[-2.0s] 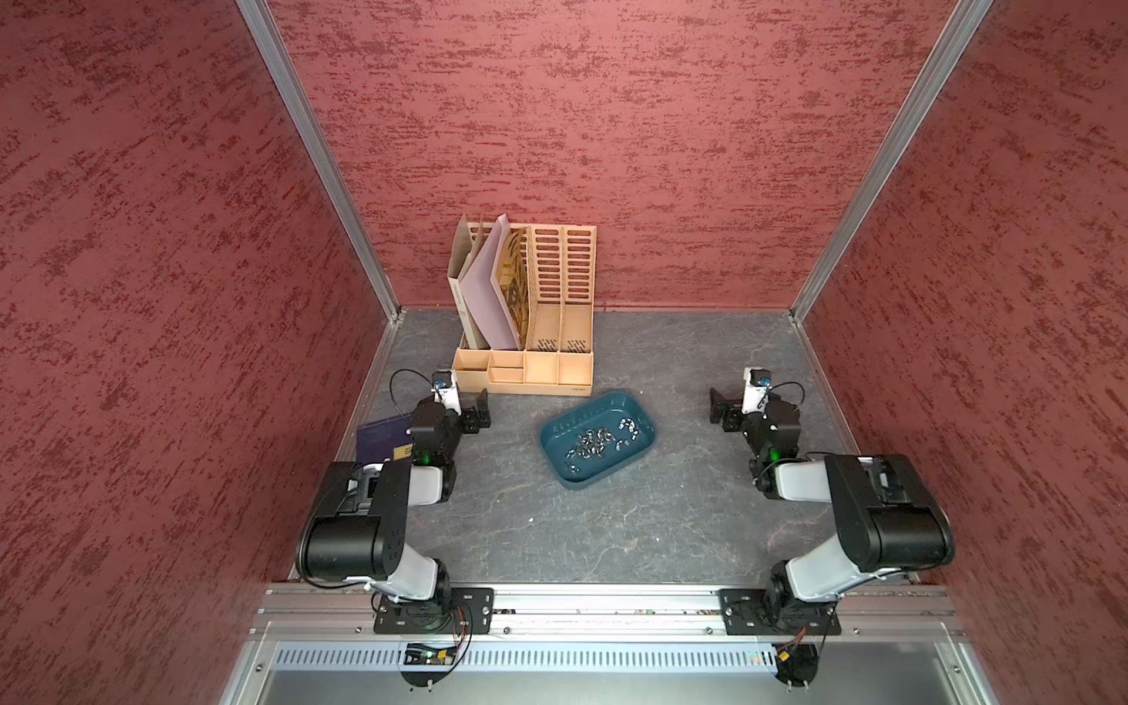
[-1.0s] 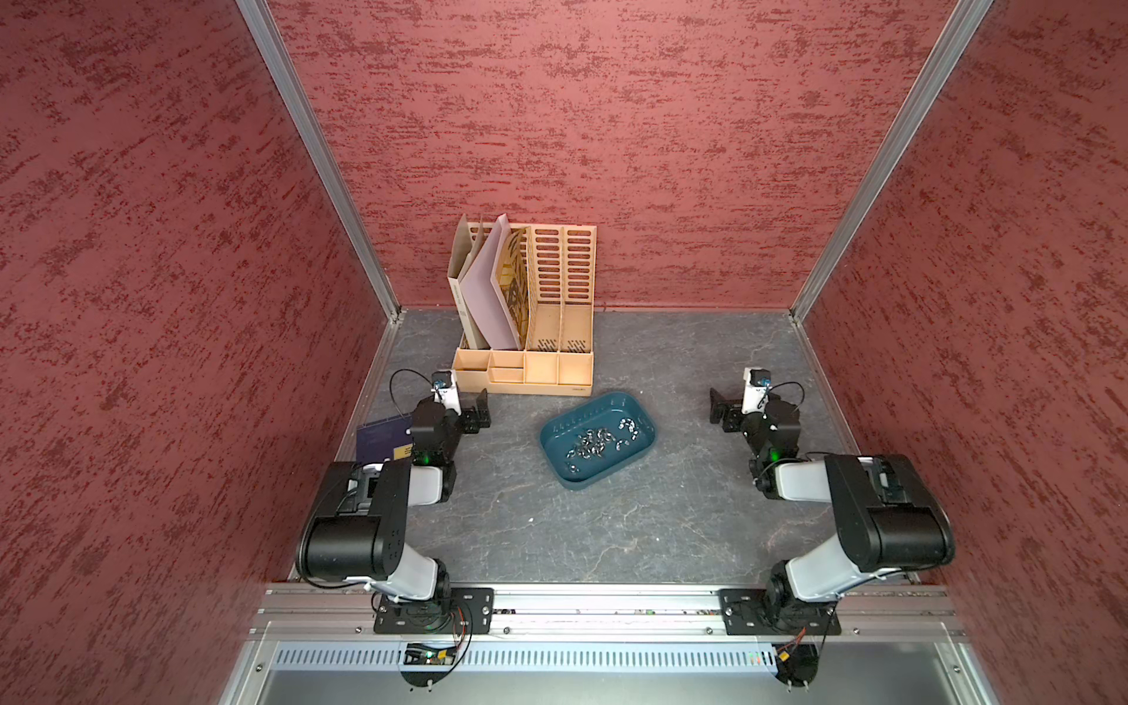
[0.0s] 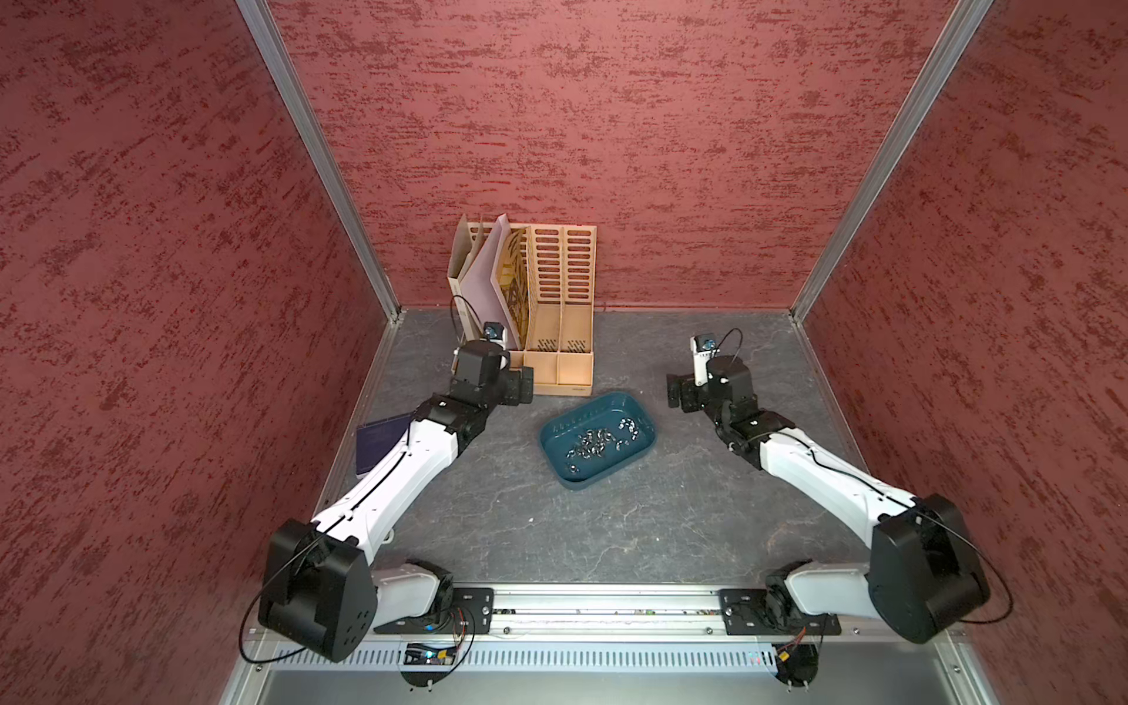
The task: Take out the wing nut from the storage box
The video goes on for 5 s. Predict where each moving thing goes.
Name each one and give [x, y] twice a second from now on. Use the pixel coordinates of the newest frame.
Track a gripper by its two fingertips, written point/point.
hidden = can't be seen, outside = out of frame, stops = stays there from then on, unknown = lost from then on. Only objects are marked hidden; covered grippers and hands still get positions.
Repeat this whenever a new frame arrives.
teal storage box: [598, 437] [598, 437] [598, 437] [600, 439] [605, 439] [618, 430] [631, 414] [631, 402] stops
metal wing nut: [629, 425] [629, 425] [629, 425] [631, 425] [633, 424] [637, 412] [639, 393] [631, 381] [626, 377] [626, 377] hidden
metal wing nut: [624, 421] [624, 421] [624, 421] [625, 422] [628, 421] [629, 410] [631, 392] [625, 379] [620, 375] [620, 375] hidden
metal wing nut: [634, 430] [634, 430] [634, 430] [637, 430] [639, 430] [642, 417] [645, 397] [641, 383] [636, 379] [636, 379] hidden
robot's left gripper: [484, 367]/[528, 373] [525, 417]/[557, 426] [545, 417]/[561, 423] [564, 413]/[567, 415] [573, 414]/[584, 420] [585, 419]/[588, 420] [602, 414]/[605, 414] [594, 402]/[597, 402] [580, 401]/[599, 397] [532, 394]/[554, 392] [530, 406]/[550, 405]
robot's right gripper: [668, 377]/[711, 370] [666, 417]/[708, 414] [666, 423]/[708, 422] [666, 426]/[708, 424] [668, 431]/[710, 429] [671, 431]/[713, 431] [687, 430]/[731, 433] [678, 419]/[722, 420] [653, 404]/[695, 400] [627, 389]/[656, 384] [621, 381]/[636, 378]

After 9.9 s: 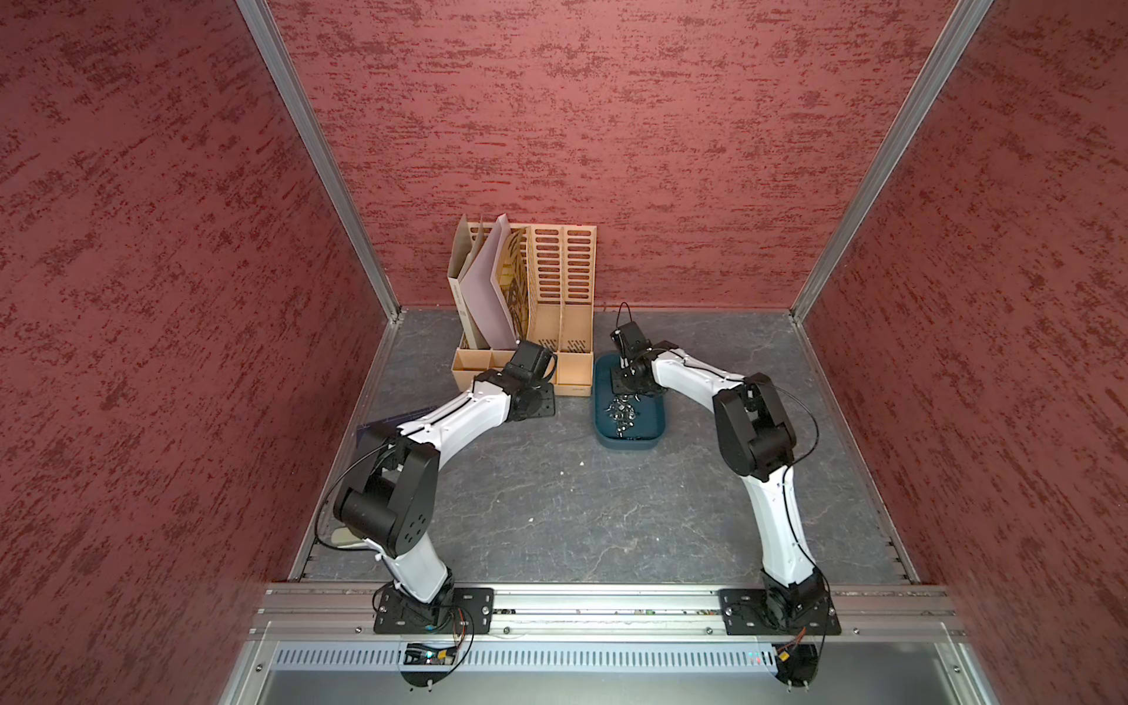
robot's right gripper: [622, 386]/[630, 386] [624, 385]/[629, 385] [626, 381]/[628, 381] [628, 368]/[630, 368] [676, 362]/[678, 363] [684, 388]/[686, 389] [679, 395]/[681, 395] [679, 396]/[680, 397] [675, 396]/[684, 398] [675, 378]/[688, 379] [622, 355]/[634, 355]

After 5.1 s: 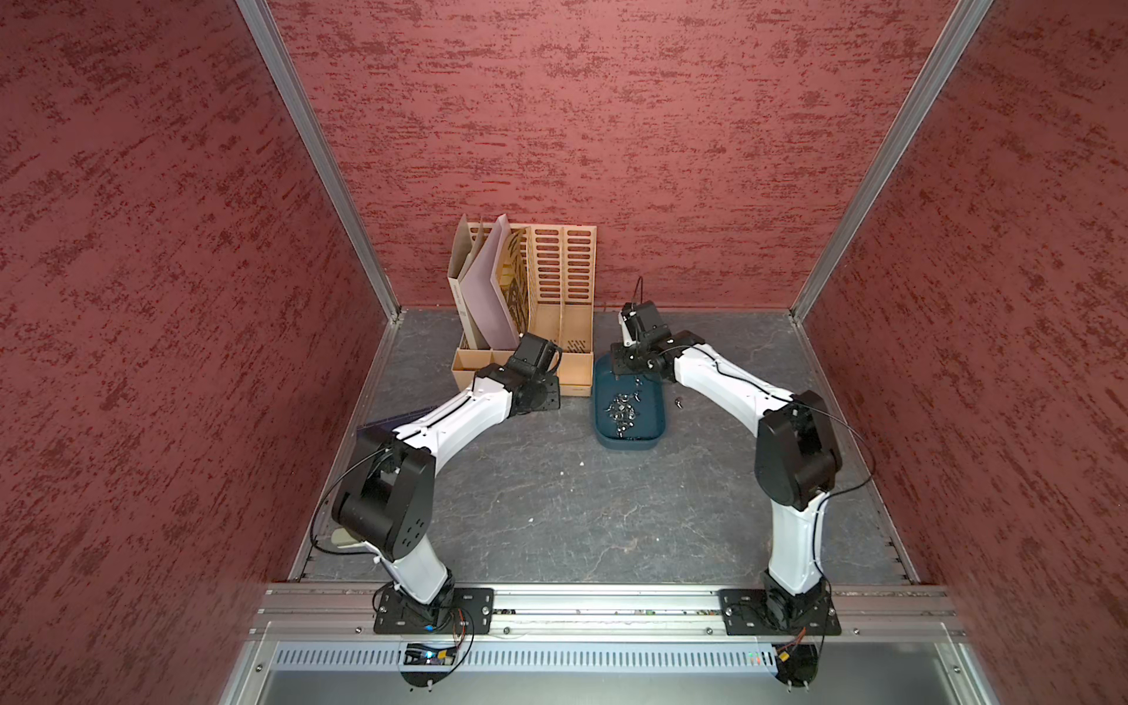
robot's right gripper: [613, 360]/[626, 359] [613, 370]/[626, 372] [617, 370]/[629, 375] [618, 371]/[629, 376] [618, 369]/[626, 373] [620, 370]/[624, 372] [621, 372]/[623, 373] [624, 373]/[626, 374] [638, 357]/[640, 357] [677, 368]/[679, 368] [693, 391]/[695, 391]

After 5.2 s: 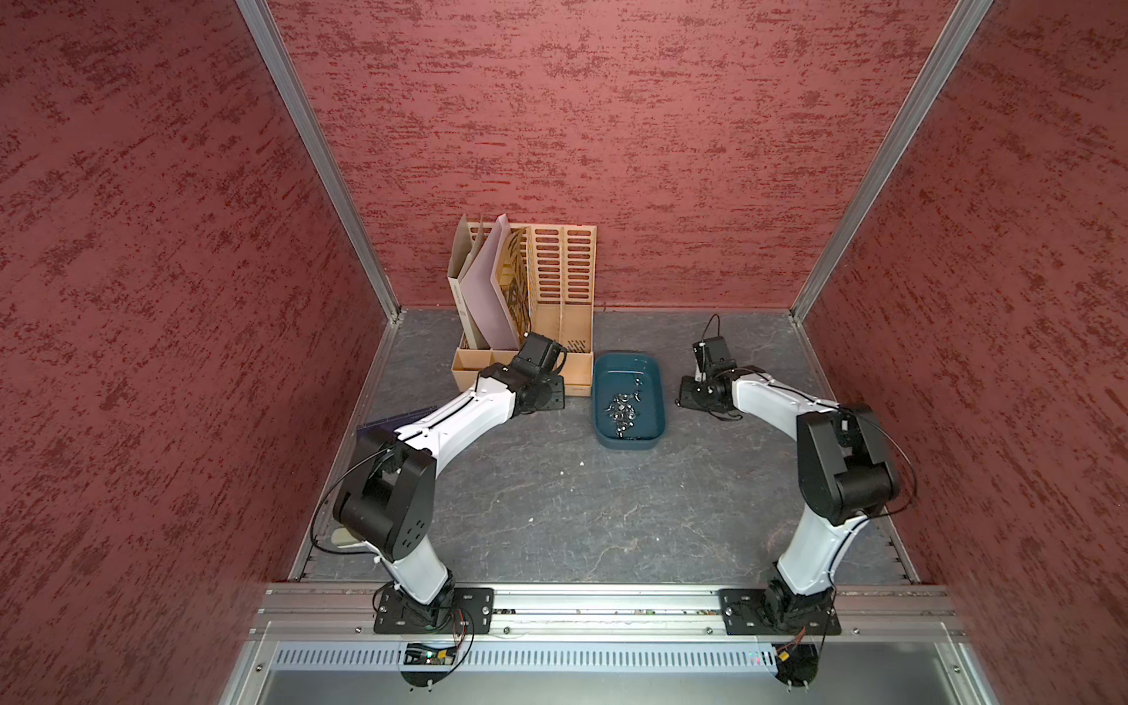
robot's right gripper: [689, 399]/[691, 399] [685, 403]/[687, 403] [684, 399]/[686, 399] [685, 400]/[687, 401] [682, 402]/[691, 403] [686, 393]/[695, 394] [643, 362]/[653, 362] [625, 378]/[635, 377] [637, 377]/[645, 375] stops

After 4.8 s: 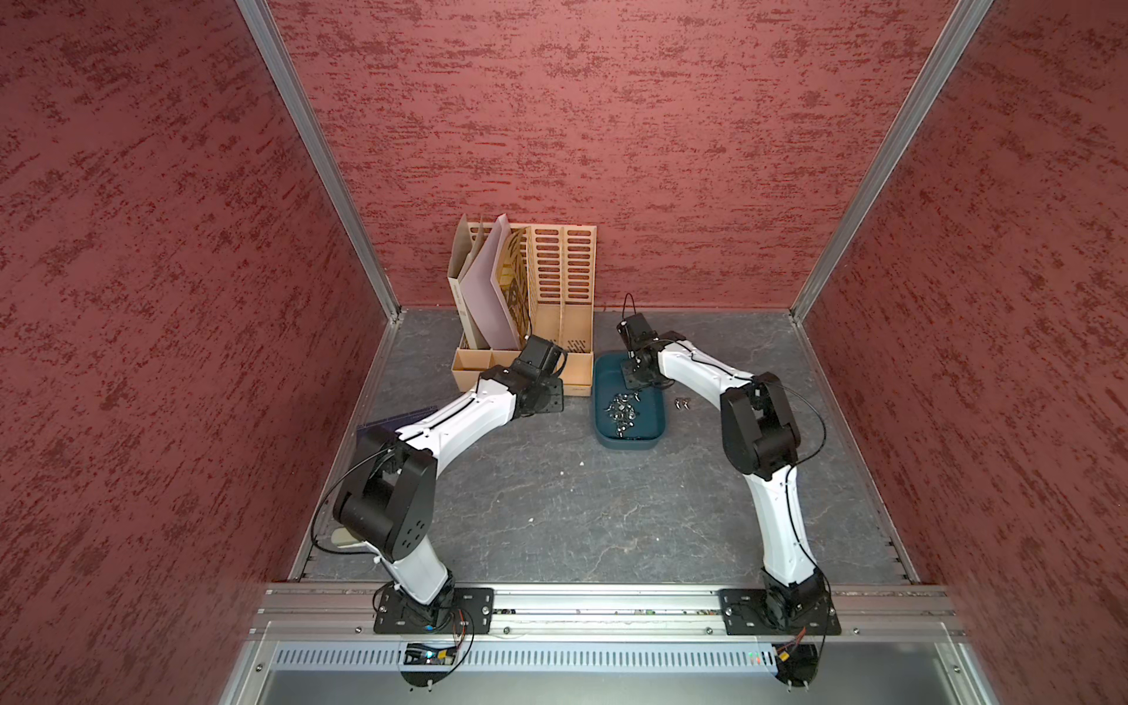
robot's right gripper: [638, 379]/[646, 377] [641, 383]/[644, 382] [640, 382]/[642, 382] [647, 366]/[649, 366] [685, 375]/[687, 375] [704, 394]/[706, 394] [697, 403]/[699, 403] [696, 402]/[697, 402] [695, 403]/[696, 403] [692, 406]/[699, 406] [693, 393]/[703, 394]

